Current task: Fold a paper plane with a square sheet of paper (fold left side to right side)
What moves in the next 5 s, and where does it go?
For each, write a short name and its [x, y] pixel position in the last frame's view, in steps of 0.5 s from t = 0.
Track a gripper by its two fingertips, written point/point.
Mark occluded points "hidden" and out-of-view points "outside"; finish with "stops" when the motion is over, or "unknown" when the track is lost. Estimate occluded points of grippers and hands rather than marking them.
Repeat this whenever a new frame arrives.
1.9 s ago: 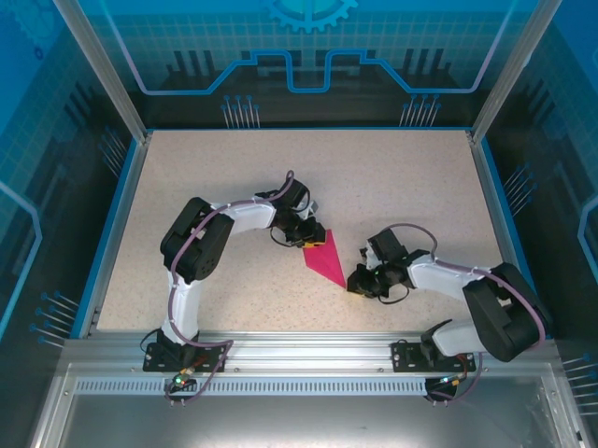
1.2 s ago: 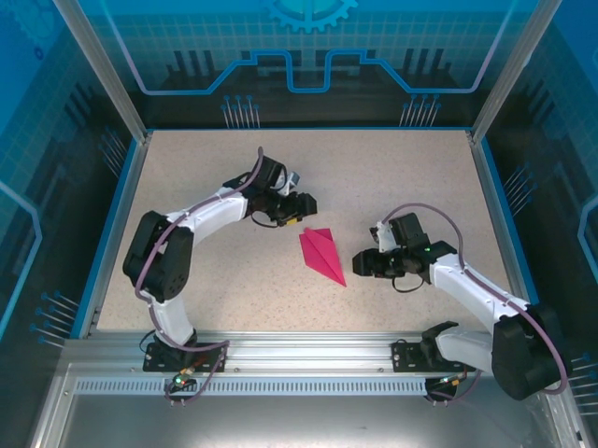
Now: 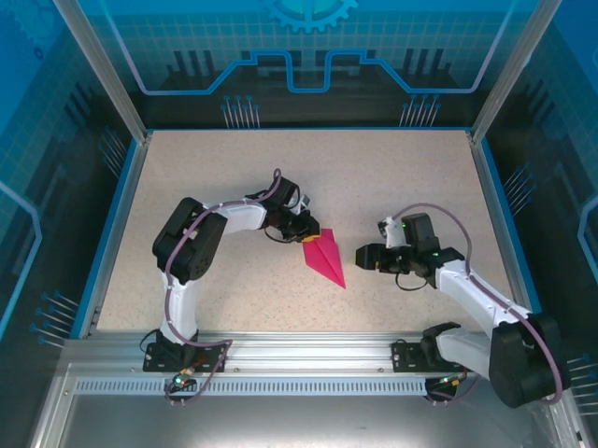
pink folded paper: [322, 255] [325, 222] [333, 186] [335, 189] [341, 193] [344, 211] hidden [321, 241] [325, 250] [328, 248] [330, 246]
robot's left gripper: [317, 237]/[320, 236] [322, 199]/[323, 199] [329, 164]/[330, 163] [332, 164]/[334, 163] [324, 168]/[332, 164] [250, 194]/[270, 190] [220, 211]/[246, 205] [221, 213]/[247, 207] [258, 221]/[281, 215] [301, 246]/[317, 239] [319, 236]/[322, 235]
robot's right gripper: [354, 258]/[367, 260] [356, 235]/[365, 241] [344, 222]/[347, 226] [340, 205]/[341, 207] [346, 213]/[347, 213] [349, 232]/[352, 230] [340, 240]/[341, 238] [327, 263]/[333, 248] [328, 267]/[354, 248] [354, 247]/[371, 250] [354, 247]/[366, 250]

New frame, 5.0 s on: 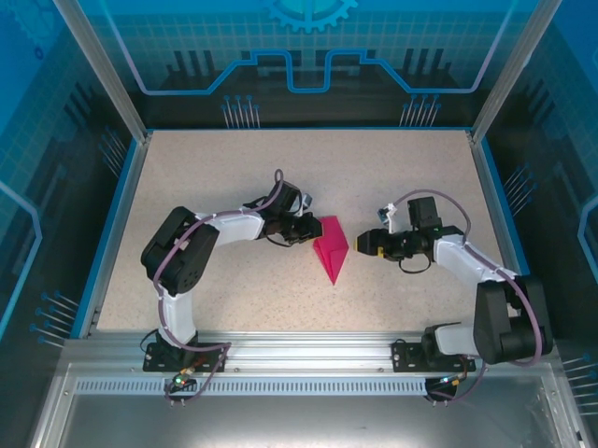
pink folded paper: [330, 246] [335, 254] [337, 252] [336, 255] stops
robot's left gripper: [319, 236]/[322, 235] [325, 243]/[325, 243] [328, 241]/[329, 241] [316, 241]/[326, 241] [326, 252]/[335, 254] [331, 268]/[338, 269] [330, 271]/[336, 271] [329, 270]/[335, 270] [329, 269]/[333, 269] [329, 261]/[334, 262] [329, 276]/[343, 284]
robot's right gripper: [354, 247]/[367, 250] [347, 241]/[356, 244] [344, 239]/[351, 242] [349, 244]/[350, 244] [348, 247]/[349, 248] [348, 249]/[352, 251] [349, 254]/[353, 257] [350, 260]/[353, 262] [347, 265]/[349, 266] [350, 267]/[350, 267] [349, 262]/[350, 262]

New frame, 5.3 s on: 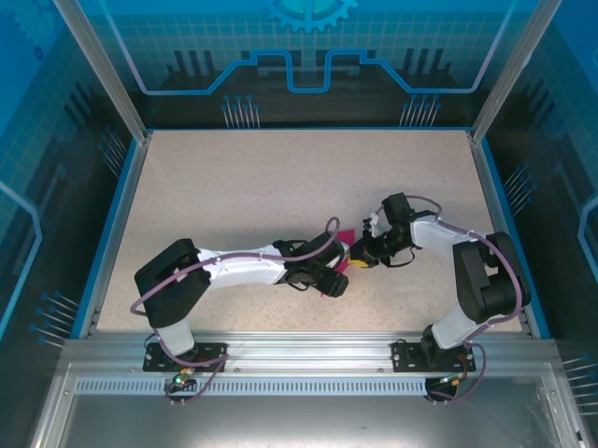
pink folded paper: [336, 258] [336, 258] [336, 257] [336, 255] [328, 253] [324, 249] [322, 245] stops
robot's left gripper: [325, 278]/[341, 287] [330, 277]/[343, 286] [329, 279]/[336, 284] [332, 276]/[333, 277] [323, 276]/[324, 276] [322, 267]/[322, 267] [319, 263]/[320, 263] [318, 265]/[318, 265] [318, 264]/[320, 262] [305, 253]/[311, 249] [310, 247]/[314, 243]
robot's right gripper: [348, 261]/[349, 262] [348, 261]/[349, 262] [347, 262]/[349, 264] [354, 254]/[364, 260] [356, 245]/[367, 251] [335, 251]/[347, 255] [325, 247]/[336, 250] [321, 241]/[330, 245] stops

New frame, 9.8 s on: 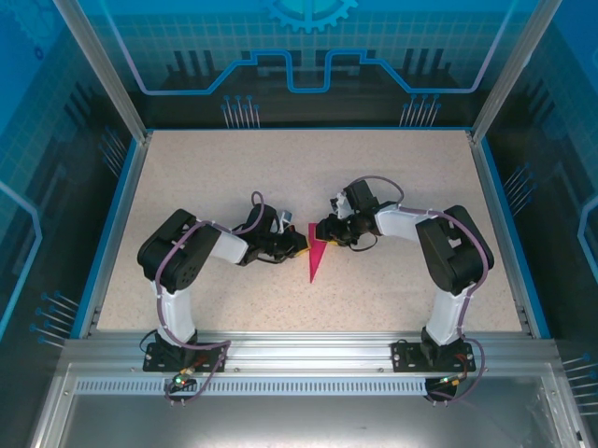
robot's left gripper: [308, 247]/[309, 247] [308, 247]/[309, 247] [308, 245]/[309, 245] [308, 242]/[309, 241] [309, 242]/[309, 242] [309, 242]/[309, 241] [310, 241]/[310, 241] [308, 242]/[310, 240] [305, 248]/[307, 247] [316, 255]/[318, 254] [315, 260]/[317, 260]

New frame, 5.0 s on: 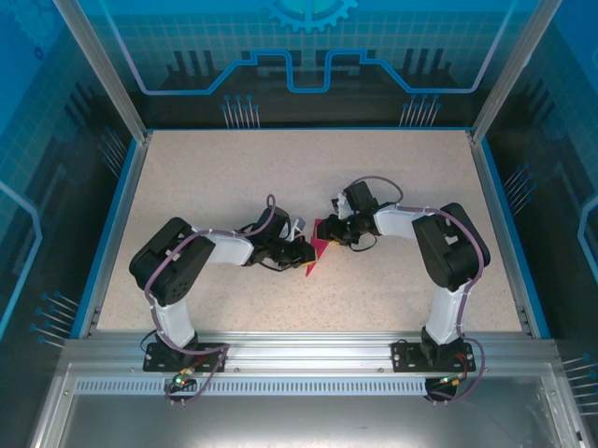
robot's left gripper: [315, 261]/[317, 260] [313, 265]/[313, 264] [312, 270]/[312, 270] [303, 282]/[303, 282] [317, 262]/[319, 262] [314, 269]/[315, 268] stops
robot's right gripper: [317, 237]/[326, 240] [318, 237]/[326, 240] [318, 238]/[326, 240] [318, 238]/[326, 241] [317, 238]/[326, 241] [317, 238]/[325, 241] [316, 238]/[321, 239] [312, 247]/[318, 248] [316, 243]/[321, 244] [323, 233]/[328, 234] [329, 226]/[334, 228]

